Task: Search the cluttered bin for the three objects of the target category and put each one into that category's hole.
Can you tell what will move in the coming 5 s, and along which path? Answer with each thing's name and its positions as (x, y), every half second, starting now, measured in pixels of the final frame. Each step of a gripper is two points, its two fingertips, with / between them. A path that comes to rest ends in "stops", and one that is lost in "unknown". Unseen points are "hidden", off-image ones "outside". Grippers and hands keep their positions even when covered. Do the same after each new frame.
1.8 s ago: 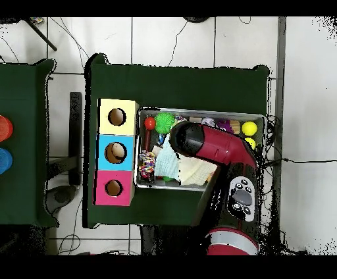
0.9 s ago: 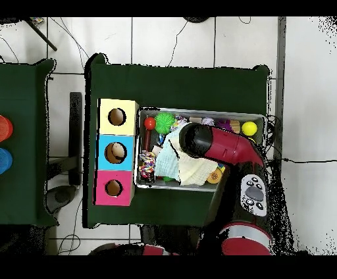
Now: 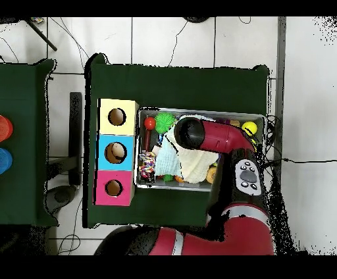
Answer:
light blue cloth: (180, 143) (180, 138) (181, 139) (182, 140) (183, 140) (188, 139) (197, 137) (204, 136) (205, 136) (209, 136) (217, 139)
pale yellow cloth: (193, 158) (193, 150) (194, 151) (194, 152) (194, 151) (197, 151) (203, 150) (206, 149) (207, 149) (209, 149) (215, 151)
crumpled multicolored paper ball: hidden hidden hidden hidden hidden (205, 140) (211, 139) (218, 138) (219, 139) (223, 141) (229, 145)
gripper: (194, 125)/(201, 125) (196, 116)/(196, 116) (199, 117)/(199, 117) (204, 124)/(204, 124) (204, 124)/(204, 124) (212, 125)/(212, 125) (228, 127)/(228, 127) (235, 128)/(235, 128) (235, 128)/(235, 128) (238, 133)/(238, 133) (248, 138)/(248, 138)

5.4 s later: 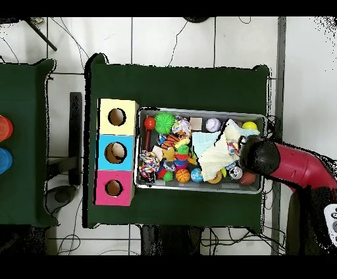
light blue cloth: (224, 142) (228, 143) (228, 143) (230, 145) (234, 148) stops
pale yellow cloth: (220, 153) (221, 155) (221, 156) (222, 158) (226, 162) stops
crumpled multicolored paper ball: (235, 147) (239, 152) (239, 152) (240, 155) hidden hidden hidden (243, 168) (243, 168) hidden hidden
gripper: (254, 141)/(254, 141) (256, 144)/(268, 146) (256, 143)/(268, 145) (250, 144)/(262, 146) (242, 141)/(254, 142) (236, 138)/(248, 139) (231, 139)/(243, 140) (224, 134)/(236, 135) (202, 124)/(214, 123) (188, 120)/(200, 118) (178, 119)/(189, 117)

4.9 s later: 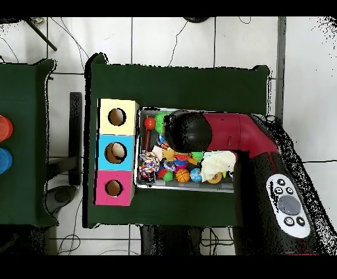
gripper: (177, 120)/(188, 118) (176, 124)/(187, 121) (191, 124)/(203, 120) (194, 126)/(206, 123) (187, 125)/(197, 122) (176, 138)/(185, 135) (173, 149)/(183, 146) (185, 149)/(195, 147) (189, 142)/(199, 141) (183, 143)/(192, 142) (180, 144)/(190, 143)

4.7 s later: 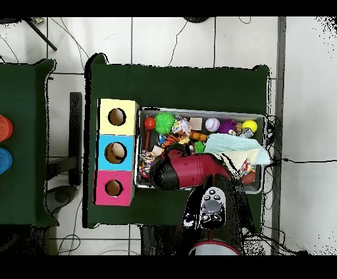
gripper: (183, 143)/(192, 142) (180, 144)/(190, 143) (181, 145)/(191, 144) (179, 147)/(189, 146) (177, 149)/(187, 148) (175, 151)/(185, 150) (172, 160)/(182, 160) (167, 166)/(177, 167) (164, 170)/(174, 170) (169, 172)/(179, 172) (173, 165)/(183, 165)

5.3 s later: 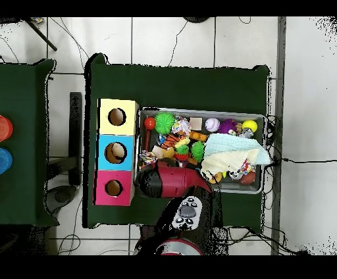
gripper: (175, 160)/(184, 160) (176, 159)/(185, 160) (175, 159)/(185, 160) (175, 159)/(185, 159) (175, 157)/(184, 158) (173, 157)/(182, 157) (172, 157)/(181, 157) (171, 157)/(181, 158) (171, 160)/(181, 161) (170, 159)/(180, 160) (165, 160)/(174, 161)

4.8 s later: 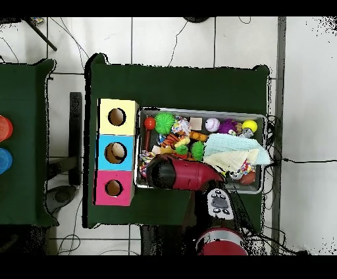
gripper: (167, 159)/(177, 160) (163, 160)/(172, 161) (161, 161)/(171, 161) (161, 162)/(171, 162) (171, 166)/(180, 166) (175, 168)/(185, 168) (176, 168)/(186, 168) (175, 166)/(184, 166) (172, 165)/(181, 165) (170, 167)/(180, 167) (171, 167)/(179, 167)

